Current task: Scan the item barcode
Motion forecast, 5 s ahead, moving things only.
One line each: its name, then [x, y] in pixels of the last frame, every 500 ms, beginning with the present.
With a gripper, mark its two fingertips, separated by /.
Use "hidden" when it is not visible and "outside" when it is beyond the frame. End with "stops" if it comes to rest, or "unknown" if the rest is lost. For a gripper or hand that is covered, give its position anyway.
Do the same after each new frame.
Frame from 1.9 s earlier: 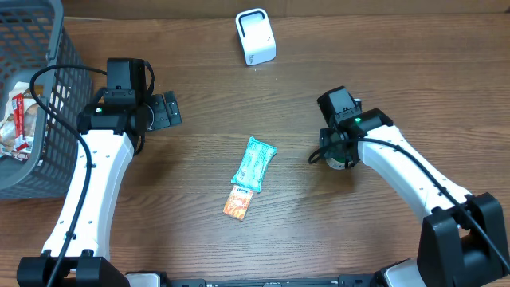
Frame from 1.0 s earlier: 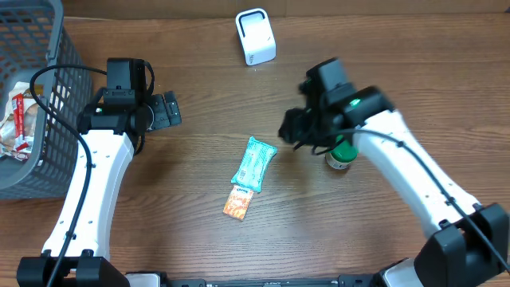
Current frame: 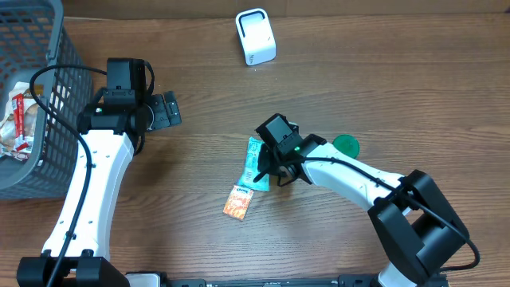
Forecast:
teal wrapped packet: [257, 163] [284, 154] [286, 152] stops
small orange packet: [238, 203] [238, 203] [238, 203] [238, 203] [238, 203] [234, 191] [237, 169] [239, 159] [240, 165] [246, 165] [252, 164]
robot's right gripper: [272, 162]/[272, 162] [296, 150]/[296, 150] [272, 146]/[289, 147] [246, 192]/[256, 194] [243, 202]/[254, 204] [243, 186]/[244, 186] [252, 152]/[252, 152] [244, 155]/[244, 155] [246, 161]/[246, 161] [248, 164]/[257, 165] [263, 162]/[268, 163]

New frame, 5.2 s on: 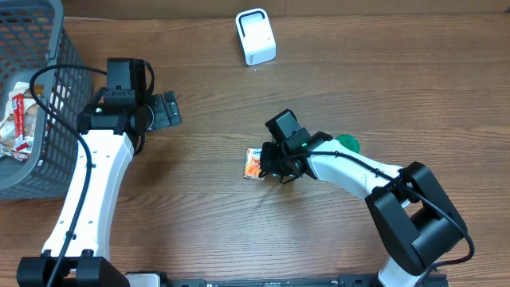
small orange packet: [255, 163] [255, 163] hidden hidden hidden hidden hidden [261, 147] stops
robot's right gripper: [265, 162]/[270, 163] [250, 137]/[263, 138] [241, 166]/[254, 163] [247, 163]/[258, 161] [253, 164]/[253, 164] [247, 136]/[247, 136] [254, 148]/[254, 148] [259, 145]/[259, 145] [265, 146]/[265, 146] [257, 142]/[275, 144] [253, 128]/[284, 129]

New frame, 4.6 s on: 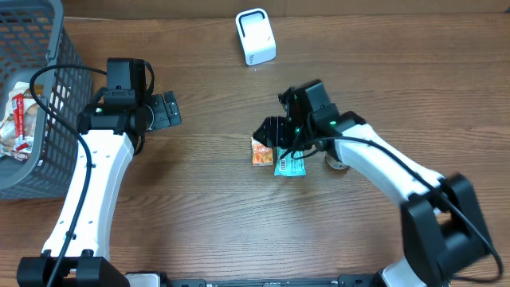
robot's left gripper: [131, 119]/[171, 108] [131, 119]/[171, 108] [131, 119]/[171, 108] [131, 119]/[171, 108] [134, 104]/[174, 93] [15, 14]/[77, 3] outside outside/[35, 108] [20, 134]/[58, 128] [37, 131]/[41, 131] [3, 90]/[7, 90]
robot's right gripper: [255, 135]/[274, 136] [254, 129]/[284, 130] stops

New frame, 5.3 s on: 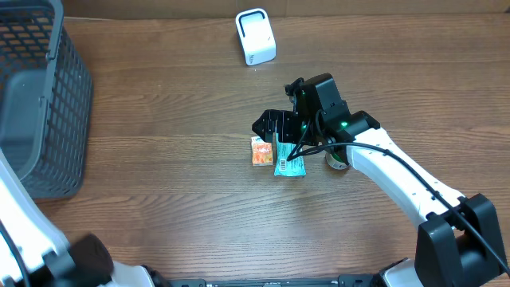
beige and brown snack pouch: hidden [161, 101] [169, 118] [183, 146] [186, 151] stops
robot's left gripper: outside [121, 85]/[125, 85] [187, 143]/[190, 143] [174, 159]/[206, 157] [165, 115]/[206, 113] [164, 100]/[206, 99] stops

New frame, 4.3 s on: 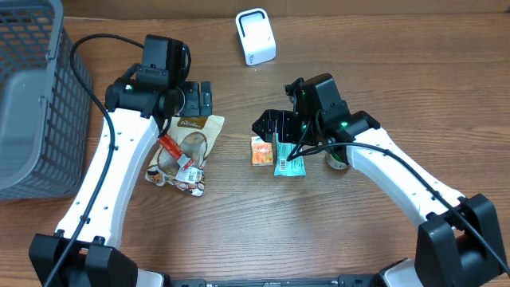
small orange packet: [262, 151] [262, 151] [262, 151] [262, 151] [262, 151] [262, 151] [262, 151] [262, 151] [261, 151] [265, 147] [273, 141]
robot's right gripper: [254, 128]/[285, 130] [254, 129]/[285, 130] [254, 129]/[285, 130] [254, 129]/[285, 130] [254, 128]/[285, 129] [263, 128]/[271, 128] [258, 142]/[268, 141] [263, 146]/[273, 145] [265, 150]/[271, 149] [271, 135]/[271, 135] [282, 133]/[282, 133]

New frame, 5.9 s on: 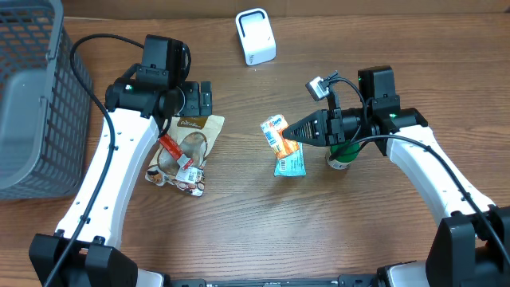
small orange packet: [280, 136] [280, 136] [280, 136] [280, 136] [277, 125] [274, 114] [271, 103] [276, 11] [262, 14] hidden [258, 11]
robot's left gripper: [164, 100]/[206, 99] [164, 100]/[206, 99] [164, 100]/[206, 99] [164, 100]/[206, 99] [164, 100]/[206, 99] [165, 94]/[206, 92] [107, 95]/[145, 78] stops
robot's right gripper: [283, 137]/[283, 137] [283, 137]/[283, 137] [283, 137]/[283, 137] [283, 137]/[283, 137] [283, 137]/[283, 137] [280, 138]/[280, 138] [276, 104]/[276, 104] [282, 11]/[282, 11] [273, 10]/[273, 10] [267, 13]/[267, 13] [262, 19]/[262, 19]

